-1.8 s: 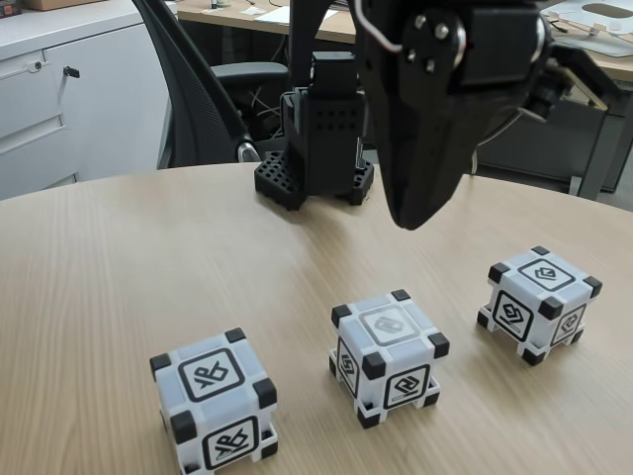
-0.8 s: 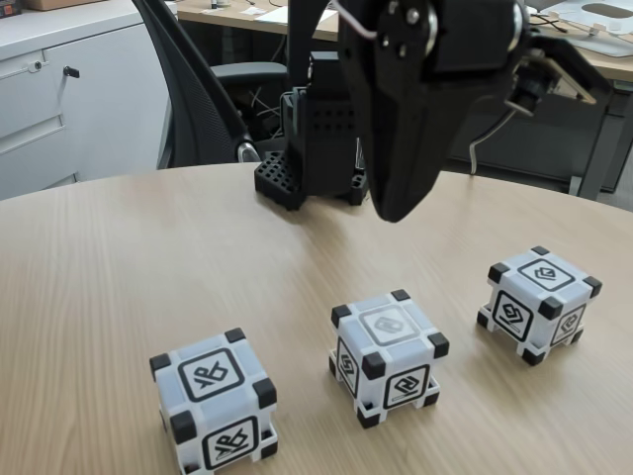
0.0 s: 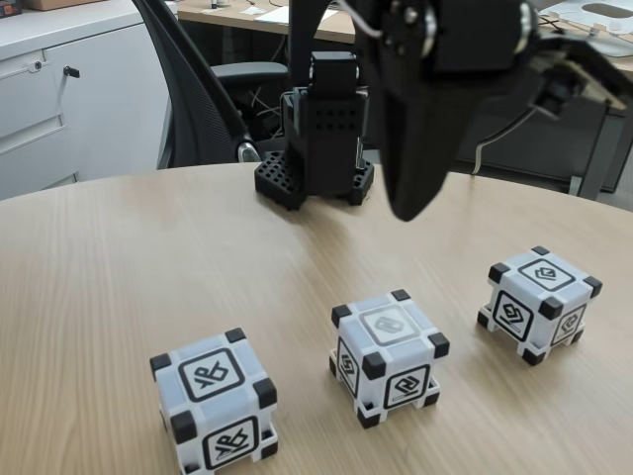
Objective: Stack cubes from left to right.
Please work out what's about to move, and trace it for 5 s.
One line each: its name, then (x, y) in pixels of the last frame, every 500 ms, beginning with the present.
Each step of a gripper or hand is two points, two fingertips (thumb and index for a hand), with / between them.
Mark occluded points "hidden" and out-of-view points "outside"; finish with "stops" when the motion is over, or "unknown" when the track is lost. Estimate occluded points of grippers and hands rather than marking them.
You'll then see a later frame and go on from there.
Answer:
white cube with folded loop symbol: (539, 305) (539, 305) (539, 305) (539, 305) (539, 305) (539, 305) (539, 305) (539, 305) (539, 305) (538, 304) (528, 299)
human hand: outside outside outside outside outside outside (0, 401)/(4, 354) (0, 413)/(20, 355) (0, 416)/(14, 366) outside outside
gripper: (406, 229)/(407, 229) (540, 205)/(541, 206) (546, 224)/(546, 224) (545, 227)/(555, 234) (510, 231)/(593, 305) (494, 227)/(563, 304) (479, 242)/(541, 323) (507, 269)/(587, 352) (504, 275)/(577, 356) (495, 282)/(549, 352) (496, 285)/(528, 328)

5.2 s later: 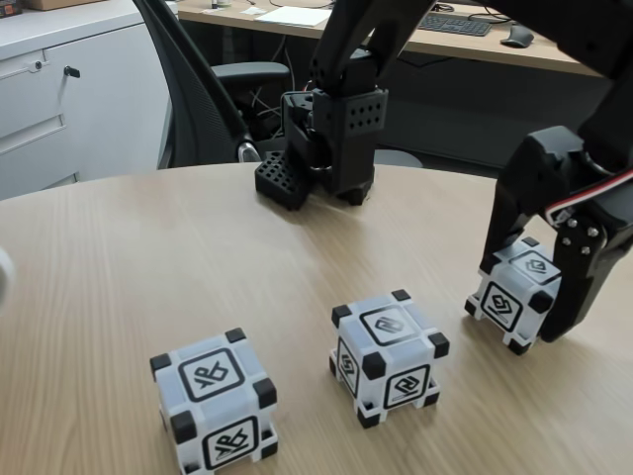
white cube with folded loop symbol: (519, 295) (554, 259) (586, 155) (514, 178) (412, 204) (303, 229) (218, 243) (169, 240) (120, 237) (131, 278) (201, 294)
gripper: (496, 285)/(528, 328) (528, 259)/(568, 298) (566, 171)/(619, 191) (502, 189)/(544, 214) (329, 204)/(330, 234) (251, 223)/(234, 261) (239, 260)/(221, 303) (202, 261)/(175, 301) (152, 251)/(110, 284) (162, 281)/(120, 323) (223, 293)/(193, 338)

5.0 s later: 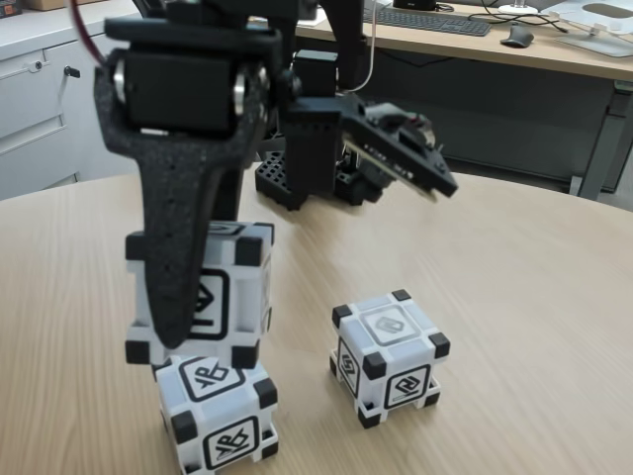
white cube with folded loop symbol: (201, 294) (210, 297) (219, 301) (228, 304) (196, 300) (192, 314) (188, 328) (184, 341) stops
gripper: (223, 293)/(193, 338) (250, 300)/(227, 348) (244, 299)/(222, 347) (241, 299)/(222, 347) (215, 294)/(190, 341) (214, 292)/(175, 368) (224, 293)/(182, 378) (337, 303)/(356, 395) (366, 266)/(391, 362) (370, 282)/(393, 386) (366, 296)/(389, 401)

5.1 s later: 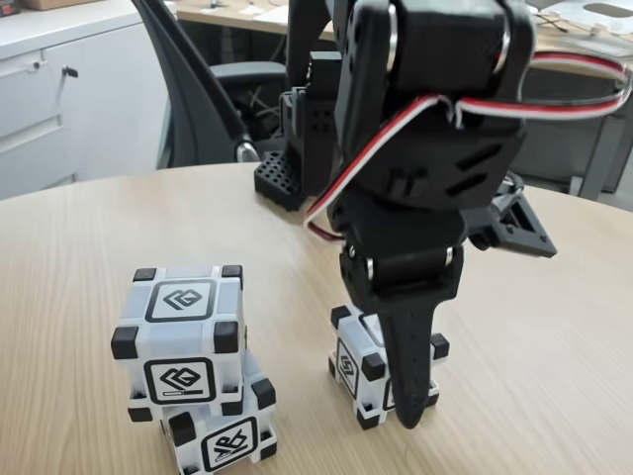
white cube with S-shaped symbol: (389, 356) (389, 356) (398, 370) (397, 366) (397, 361) (431, 318) (502, 214) (474, 178) (373, 187) (289, 171) (238, 155)
gripper: (364, 299)/(388, 404) (367, 317)/(394, 419) (374, 330)/(403, 432) (370, 338)/(390, 423) (370, 338)/(383, 395) (389, 321)/(405, 376) (454, 218)/(487, 248) (422, 195)/(446, 223) (349, 195)/(357, 223) (267, 190)/(253, 217) (247, 178)/(226, 199)

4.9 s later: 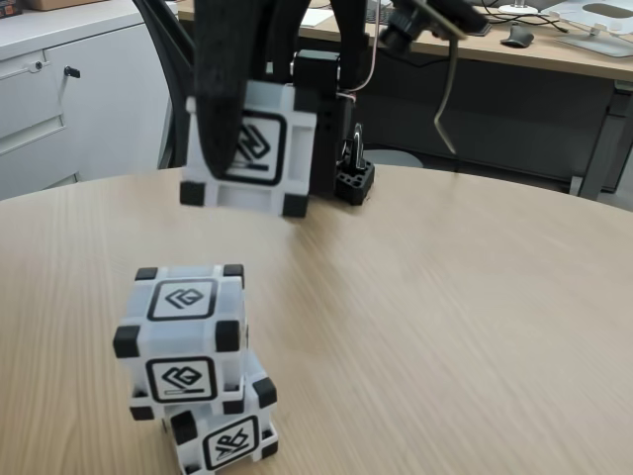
white cube with S-shaped symbol: (249, 147) (183, 163) (136, 158) (136, 171) (136, 194) (178, 204) (196, 207) (208, 227) (209, 228) (196, 241) (193, 243)
gripper: (247, 169)/(226, 187) (200, 188)/(168, 212) (153, 172)/(106, 186) (163, 201)/(111, 224) (165, 205)/(105, 228) (208, 213)/(166, 240) (210, 213)/(173, 240) (219, 225)/(186, 259) (218, 225)/(186, 259) (218, 223)/(165, 280) (283, 223)/(261, 304)

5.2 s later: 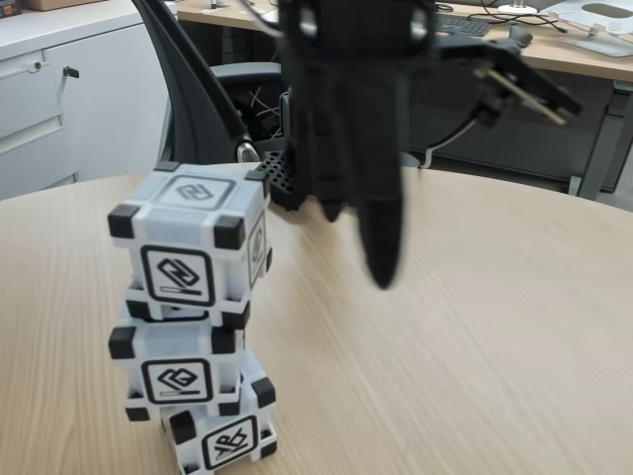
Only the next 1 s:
gripper: (333, 229)/(345, 315) (415, 220)/(416, 221) (419, 216)/(419, 217)

